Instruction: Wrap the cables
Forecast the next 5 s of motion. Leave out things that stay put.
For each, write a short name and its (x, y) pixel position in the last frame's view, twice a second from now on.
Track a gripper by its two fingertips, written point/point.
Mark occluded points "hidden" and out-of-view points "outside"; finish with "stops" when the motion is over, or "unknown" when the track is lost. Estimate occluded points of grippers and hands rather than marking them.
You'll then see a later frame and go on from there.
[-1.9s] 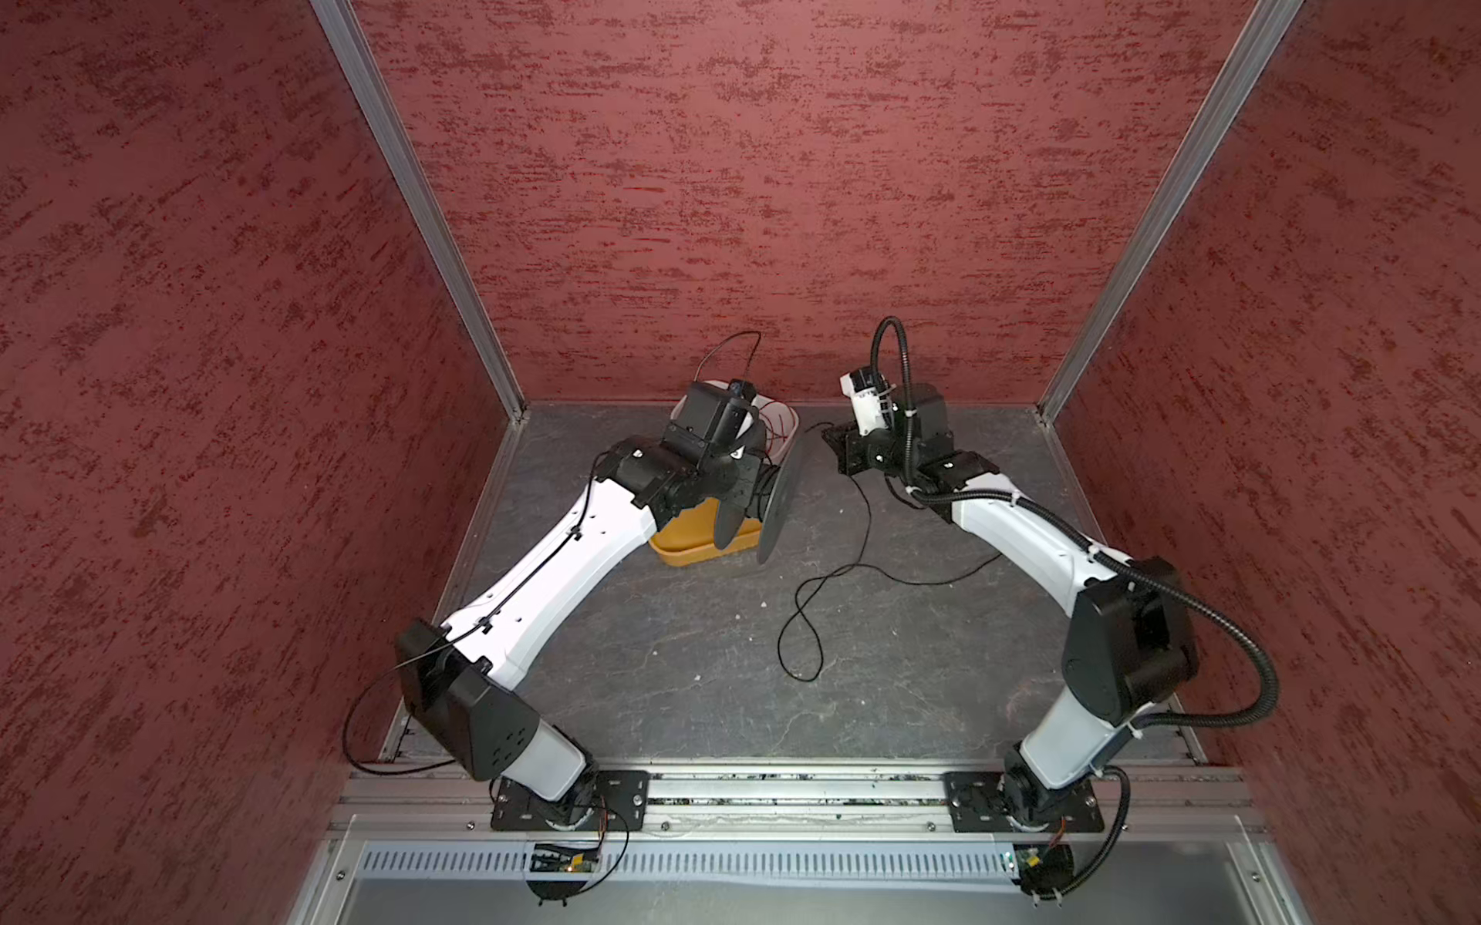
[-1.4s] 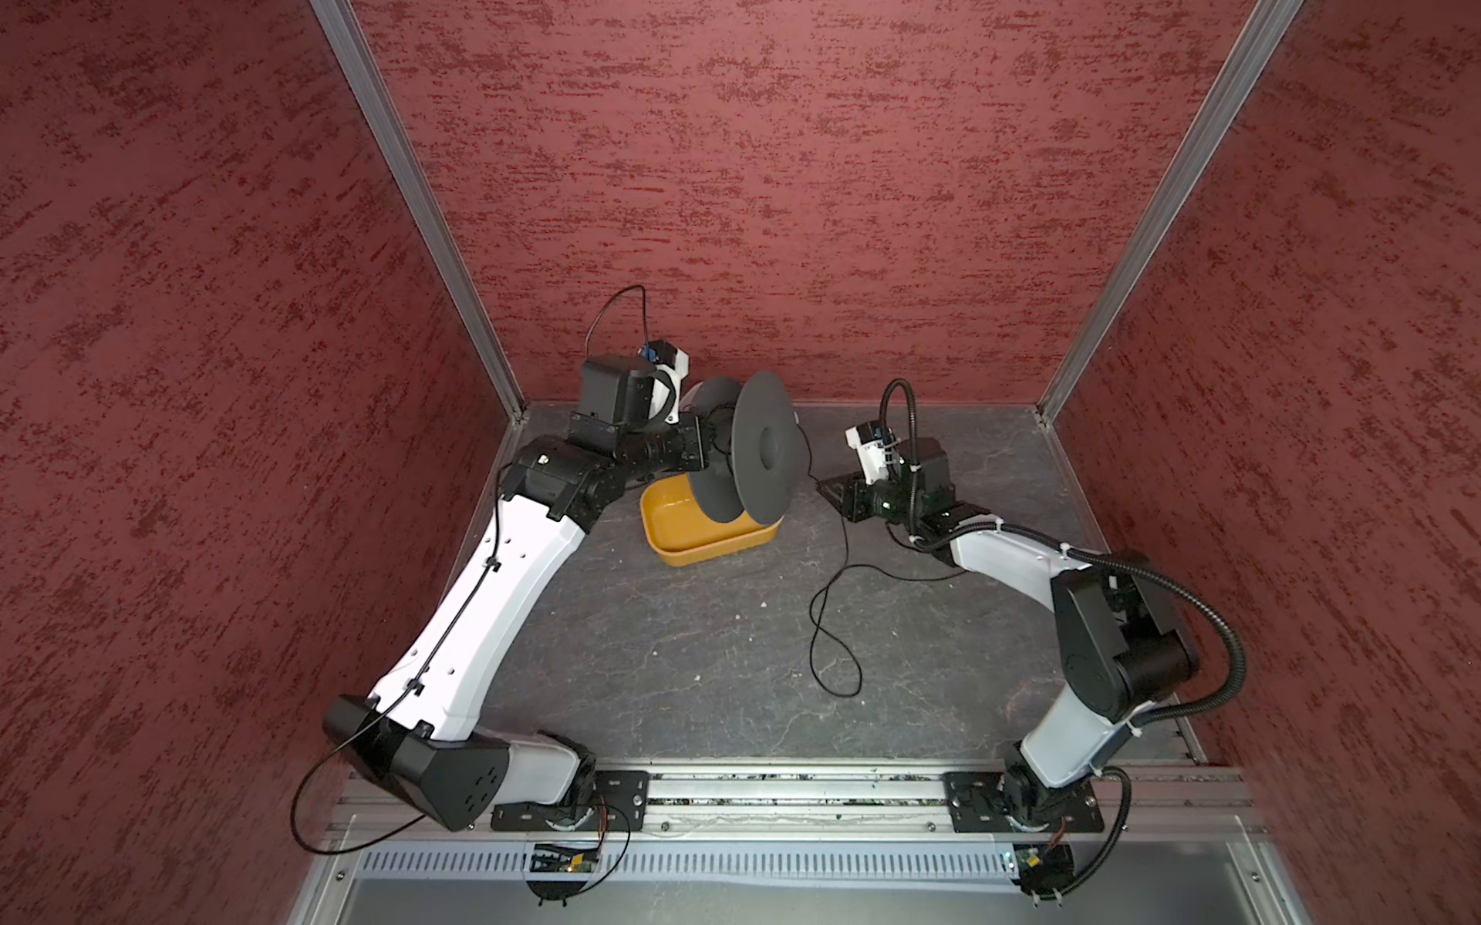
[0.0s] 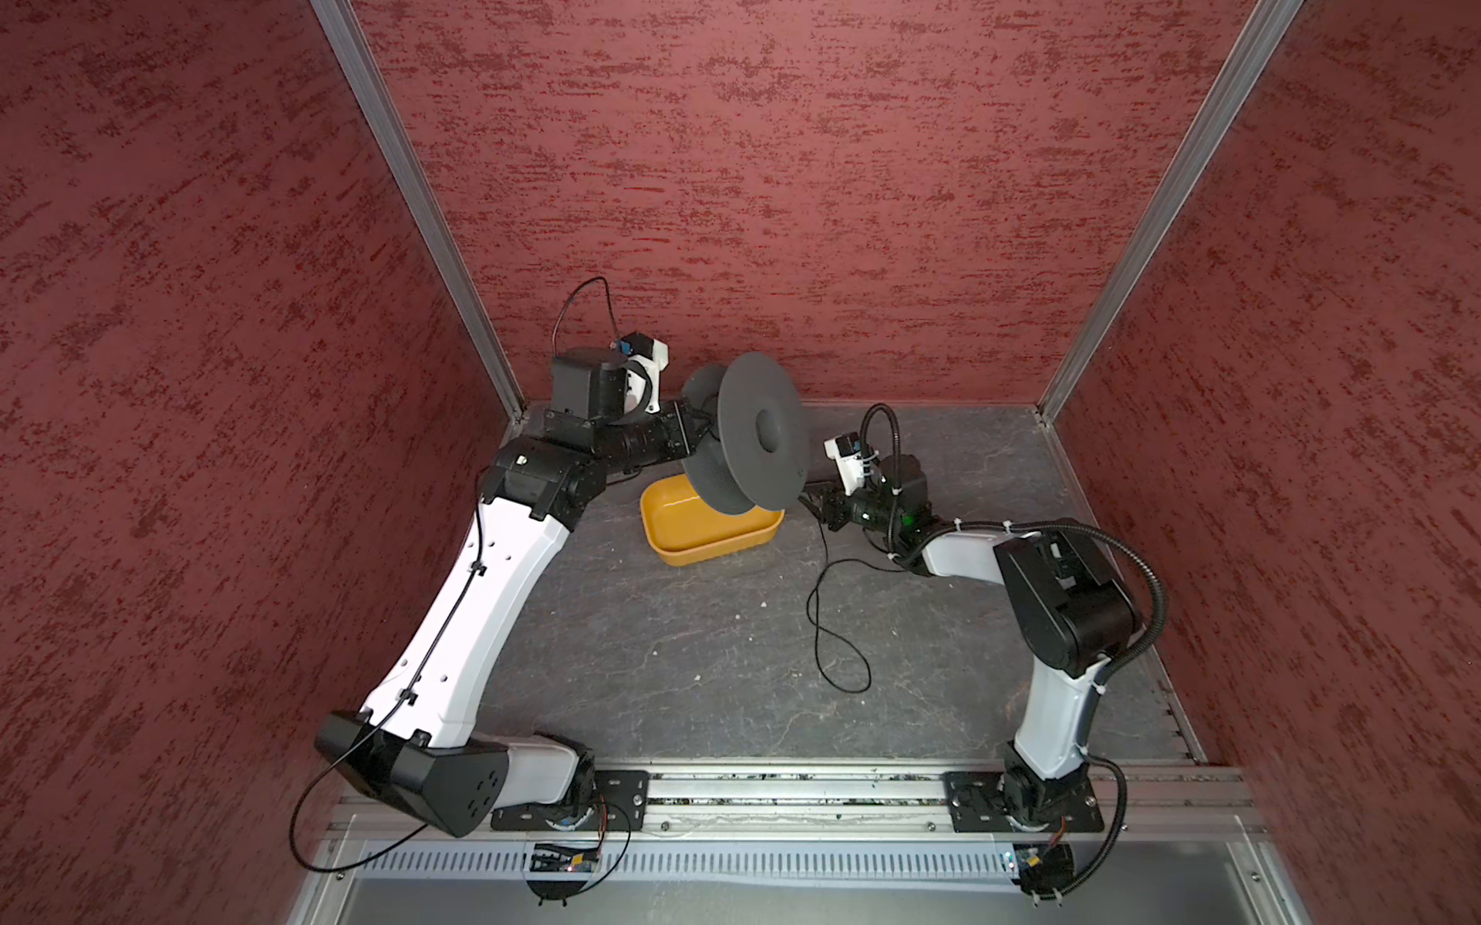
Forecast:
grey cable spool: (743, 432) (716, 423) (693, 419) (700, 435) (712, 455) (723, 474) (739, 482) (743, 486) (747, 469) (748, 435) (761, 400)
thin black cable: (833, 580) (825, 588) (825, 598) (818, 601) (808, 598) (802, 579) (816, 551) (868, 495) (824, 490) stops
robot's left gripper: (707, 421)/(710, 421) (687, 414)/(690, 413) (658, 414)/(661, 413) (675, 423)/(678, 422) (690, 439)/(693, 439) (704, 452)/(707, 453) (725, 456)/(728, 458) (727, 460)/(731, 461) (713, 451)/(716, 452) (715, 422)/(719, 422) (725, 386)/(728, 386)
robot's right gripper: (793, 490)/(804, 484) (786, 502)/(788, 501) (755, 539)/(756, 537) (729, 533)/(731, 532) (745, 496)/(747, 494) (767, 457)/(770, 456) (790, 437)/(796, 434) (814, 425)/(823, 421) (793, 477)/(802, 471) (799, 502)/(823, 489) (822, 497)/(852, 486)

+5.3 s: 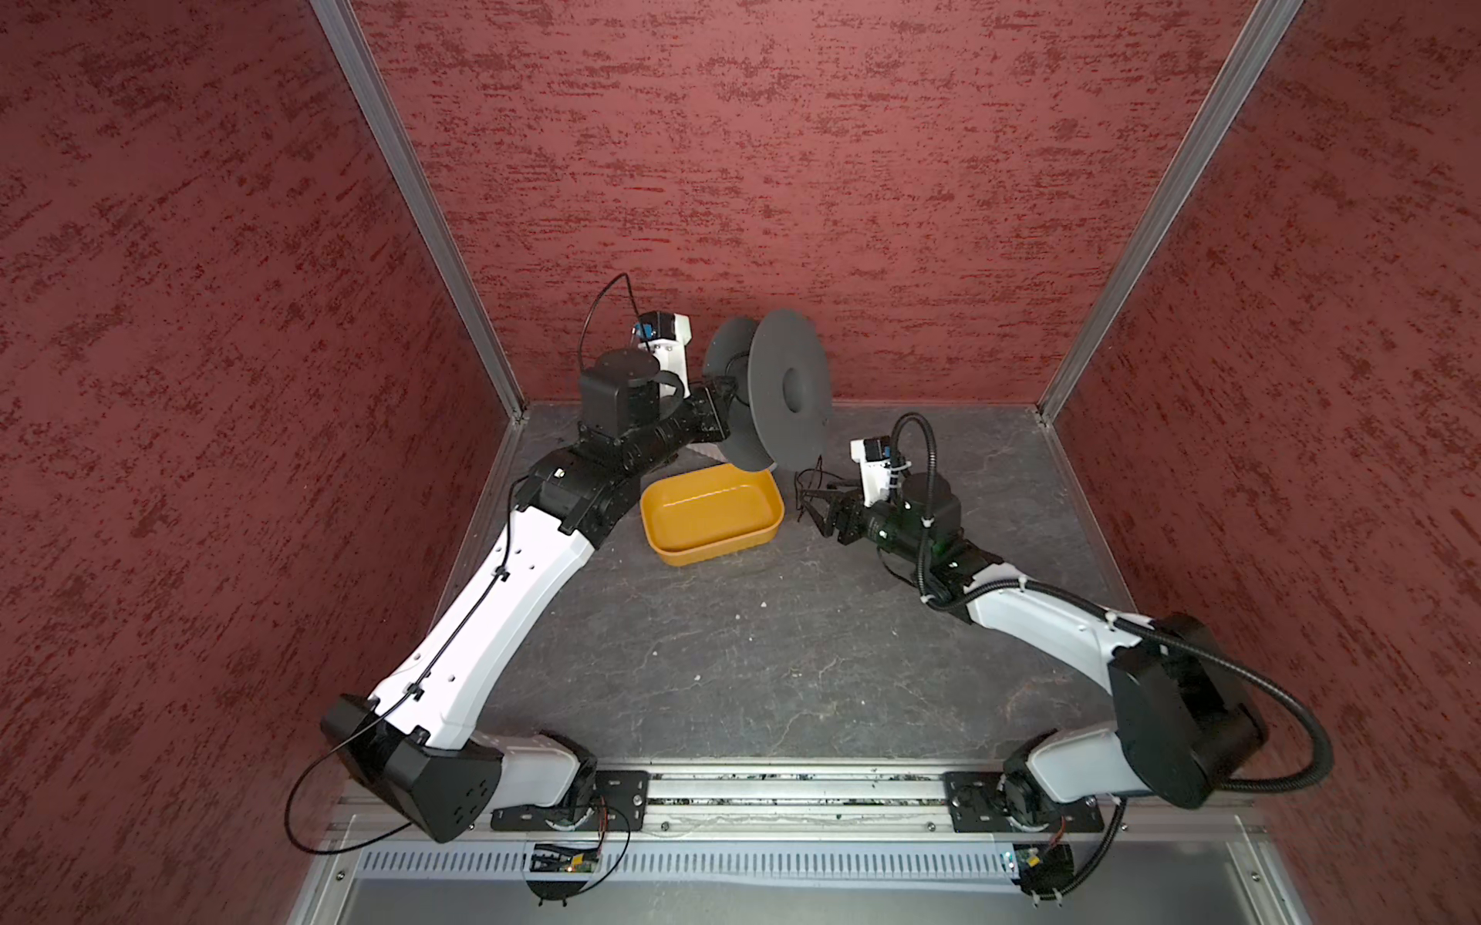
grey cable spool: (768, 393) (745, 386) (676, 381) (643, 391) (656, 402) (638, 400) (651, 401) (692, 409) (710, 407) (723, 406) (730, 407)
thin black cable: (817, 488) (817, 479) (848, 464) (906, 473) (938, 479) (957, 486) (944, 500) (891, 506) (884, 509) (845, 514) (830, 519)
robot's left gripper: (732, 384)/(735, 383) (709, 380)/(712, 379) (613, 384)/(616, 383) (604, 395)/(607, 394) (617, 400)/(620, 399) (598, 396)/(601, 395) (622, 389)/(625, 388) (658, 395)/(661, 395) (676, 392)/(679, 392) (690, 392)/(693, 391) (694, 392)/(698, 391)
robot's right gripper: (800, 493)/(828, 484) (789, 470)/(792, 469) (889, 461)/(890, 461) (1041, 480)/(1042, 482) (1095, 494)/(1097, 496) (1131, 498)/(1135, 503) (1099, 479)/(1138, 525) (1036, 481)/(1067, 520) (933, 473)/(966, 489) (837, 508)/(866, 496) (792, 541)/(812, 524)

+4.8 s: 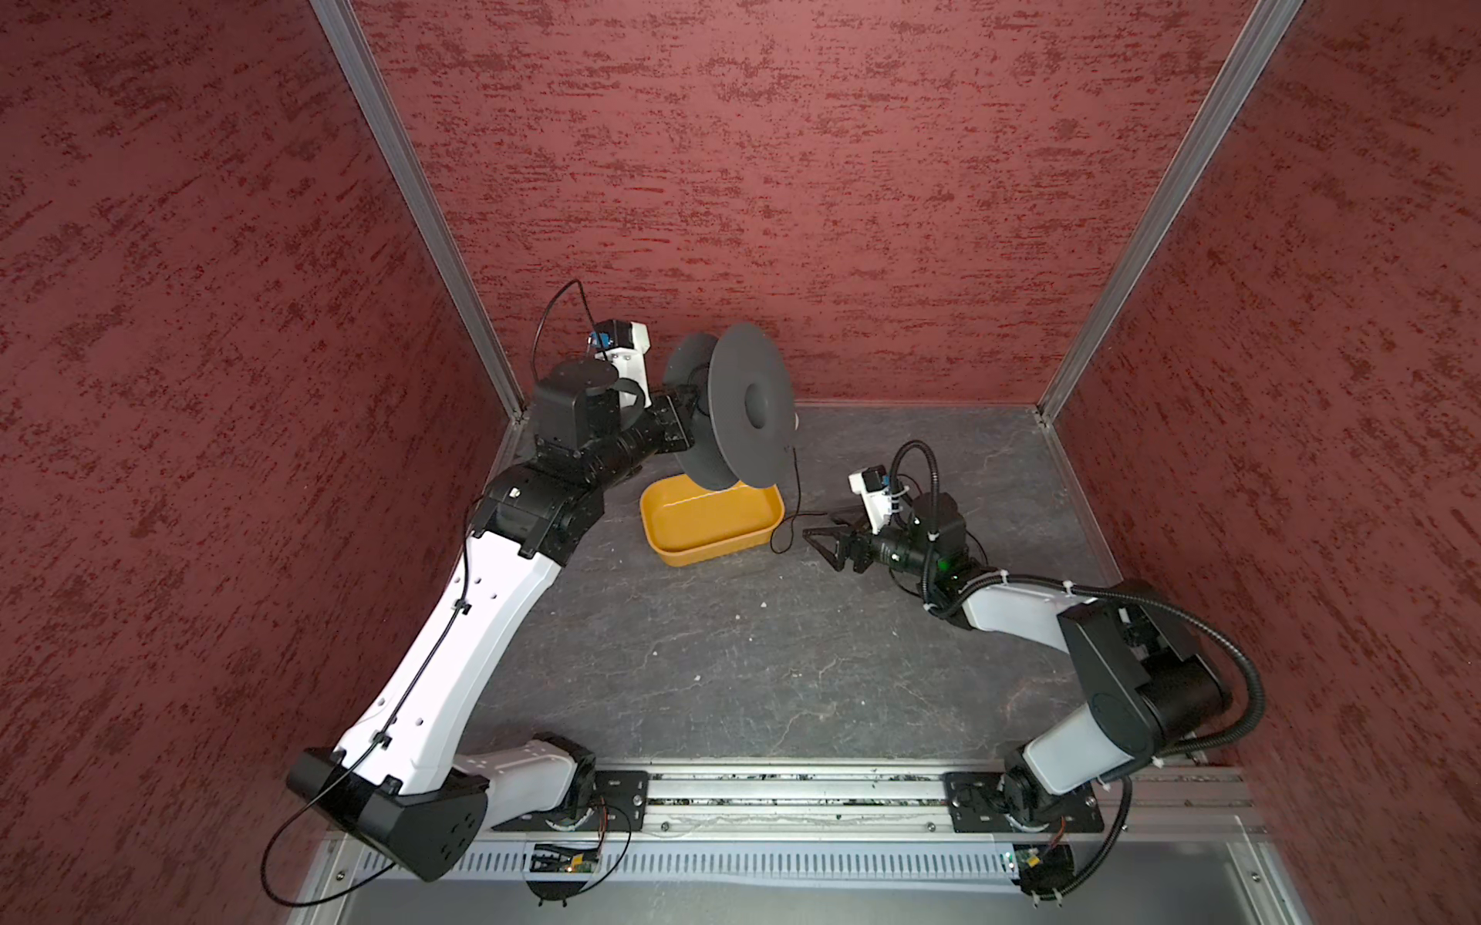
grey cable spool: (729, 407) (731, 407) (722, 405) (720, 416) (720, 437) (730, 451) (742, 462) stops
thin black cable: (828, 518) (832, 521) (821, 530) (802, 541) (798, 538) (812, 536) (830, 535) (847, 534) (834, 505) (823, 482) (821, 488)
robot's left gripper: (694, 392)/(698, 392) (695, 392)/(698, 391) (687, 390)/(691, 390) (687, 399)/(690, 399) (691, 417)/(694, 417) (702, 429)/(705, 430) (720, 439)/(724, 440) (741, 444)/(744, 445) (729, 448)/(732, 450) stops
robot's right gripper: (803, 533)/(827, 514) (781, 530)/(792, 519) (778, 530)/(779, 529) (742, 558)/(744, 556) (722, 536)/(723, 534) (762, 481)/(764, 479) (800, 424)/(803, 423) (808, 414)/(811, 412) (829, 459)/(859, 451) (828, 501)/(864, 483) (810, 507)/(837, 488)

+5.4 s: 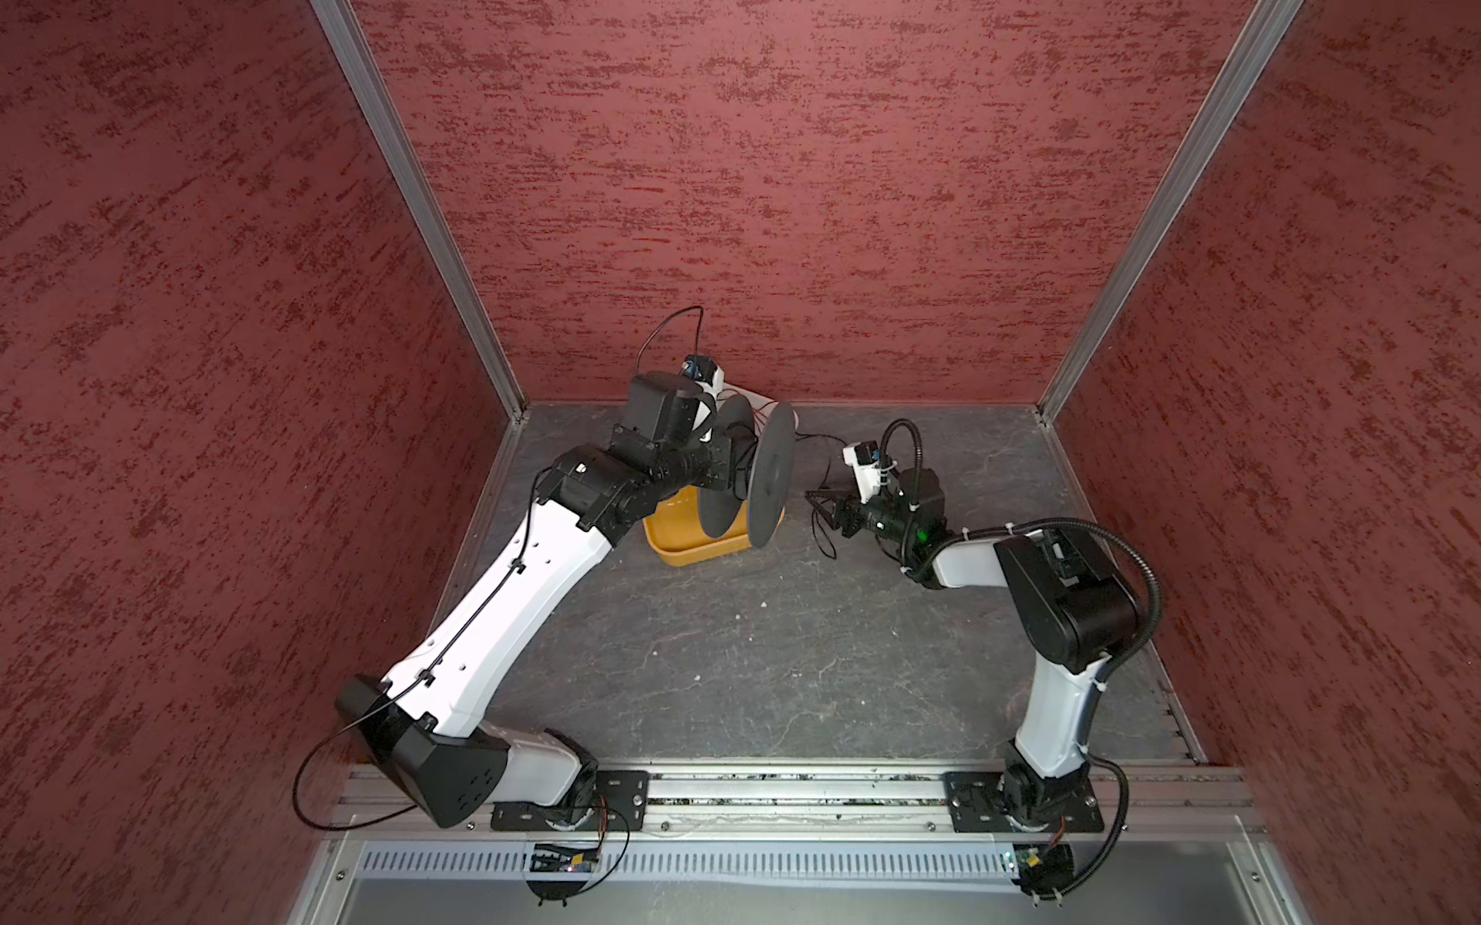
grey cable spool: (750, 472) (740, 460) (729, 437) (723, 439) (717, 442) (717, 451) (739, 464) (762, 472) (767, 464) stops
thin black cable: (819, 493) (810, 497) (801, 518) (776, 531) (752, 543) (771, 526) (794, 500) (812, 463) (816, 443) (818, 458) (829, 455)
robot's left gripper: (724, 442)/(728, 443) (715, 433)/(719, 433) (697, 416)/(701, 416) (685, 407)/(688, 406) (693, 420)/(697, 419) (697, 425)/(700, 426) (728, 439)/(731, 439) (748, 442)/(751, 444) (745, 440)/(748, 441) (743, 422)/(747, 423) (752, 428)/(756, 428)
robot's right gripper: (806, 493)/(820, 484) (805, 498)/(806, 497) (782, 527)/(784, 526) (734, 551)/(736, 549) (713, 535)/(714, 533) (746, 492)/(748, 490) (794, 442)/(796, 440) (814, 420)/(818, 417) (835, 422)/(856, 415) (826, 487)/(865, 470) (824, 453)/(857, 434)

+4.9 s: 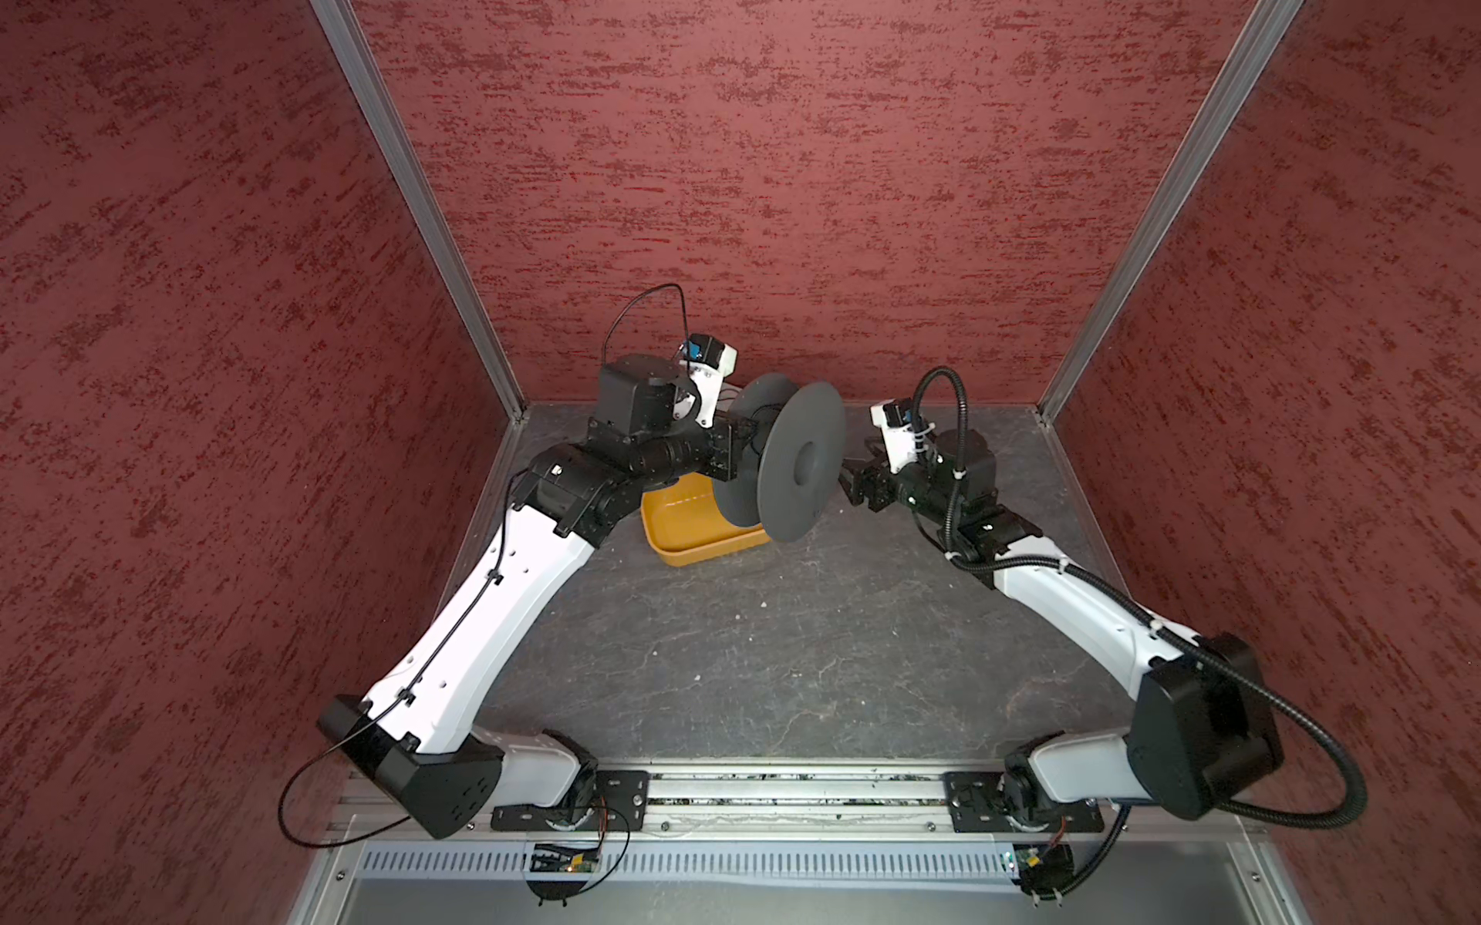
grey cable spool: (778, 458) (741, 443) (717, 430) (728, 430) (741, 426) (770, 433) (795, 448) (802, 456) (790, 450) (759, 438) (724, 426)
thin black cable: (828, 458) (833, 442) (852, 446) (849, 441) (817, 458) hidden hidden hidden hidden hidden (745, 506)
robot's left gripper: (753, 426)/(756, 427) (743, 429)/(746, 430) (677, 406)/(680, 406) (686, 406)/(689, 406) (700, 406)/(702, 406) (736, 406)/(738, 406) (762, 421)/(765, 421) (769, 424)/(771, 425) (761, 427)/(764, 427) (705, 404)/(708, 403) (685, 403)/(688, 403)
robot's right gripper: (828, 462)/(863, 442) (829, 445)/(833, 443) (921, 440)/(925, 441) (954, 458)/(983, 467) (917, 472)/(960, 480) (851, 465)/(887, 447) (824, 454)/(853, 434) (814, 423)/(829, 412) (813, 427)/(814, 426) (823, 483)/(825, 482) (770, 546)/(772, 544)

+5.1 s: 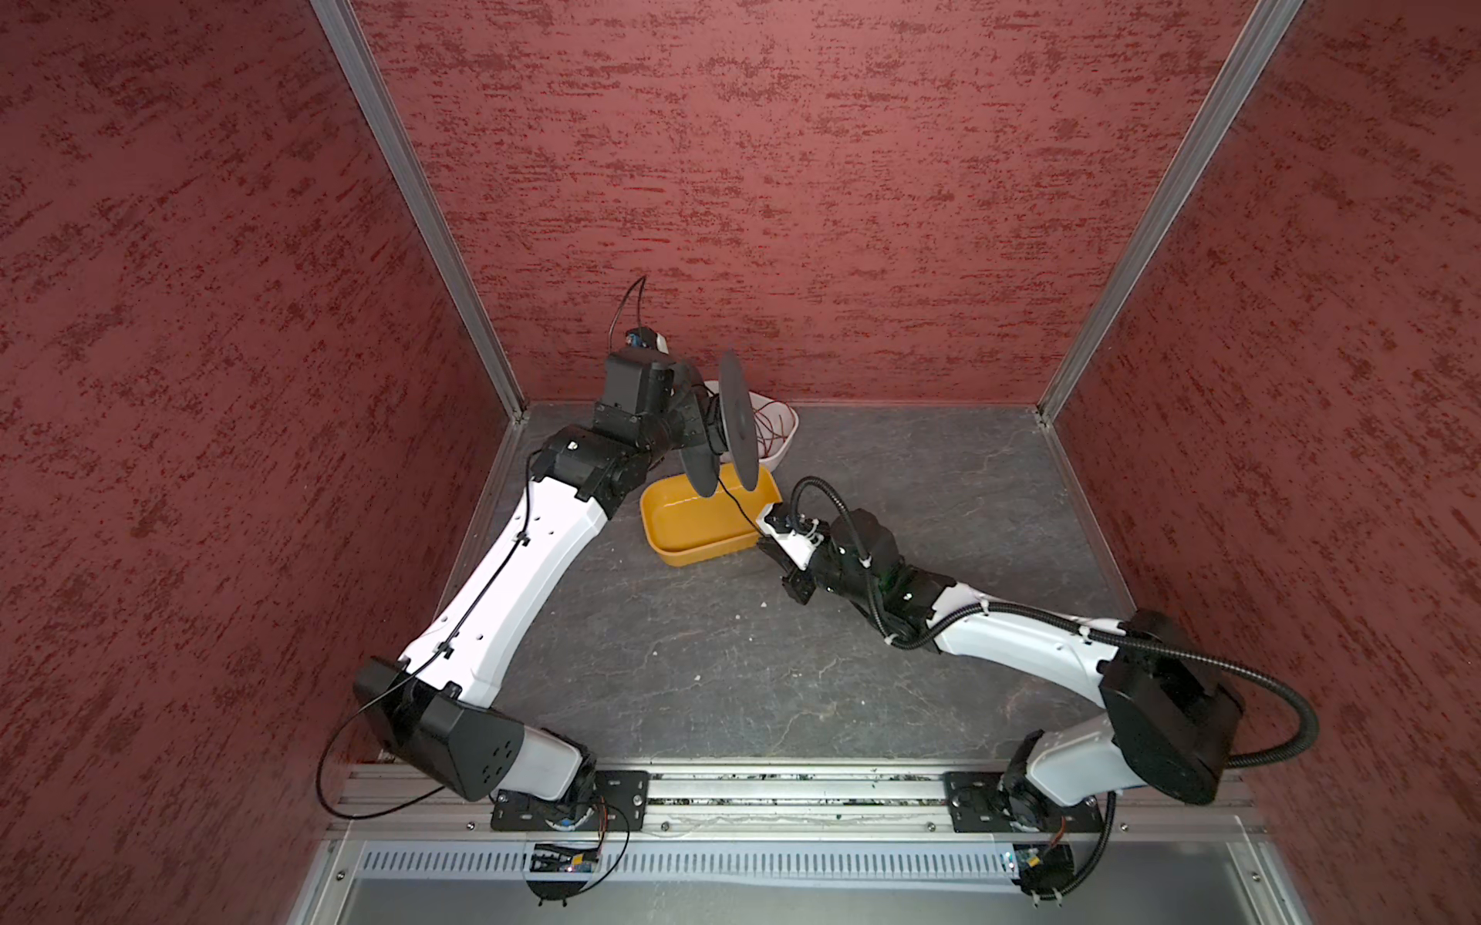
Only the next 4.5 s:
grey cable spool: (717, 423) (726, 452) (752, 474) (760, 474) (768, 471) (771, 462) (769, 450) (766, 437) stops
thin black cable: (745, 506) (760, 488) (809, 505) (843, 496) (836, 513) (821, 505) (806, 484) (790, 462) (772, 446) (753, 431)
robot's left gripper: (687, 406)/(690, 405) (703, 424)/(707, 424) (737, 436)/(741, 437) (750, 440)/(754, 442) (756, 444)/(759, 446) (734, 421)/(738, 422) (738, 414)/(741, 415) stops
robot's right gripper: (760, 544)/(761, 542) (769, 488)/(772, 486) (803, 427)/(806, 426) (834, 410)/(842, 406) (831, 436)/(839, 433) (820, 487)/(840, 477) (819, 499)/(847, 481) (827, 529)/(855, 507) (826, 521)/(855, 502) (812, 492)/(829, 481)

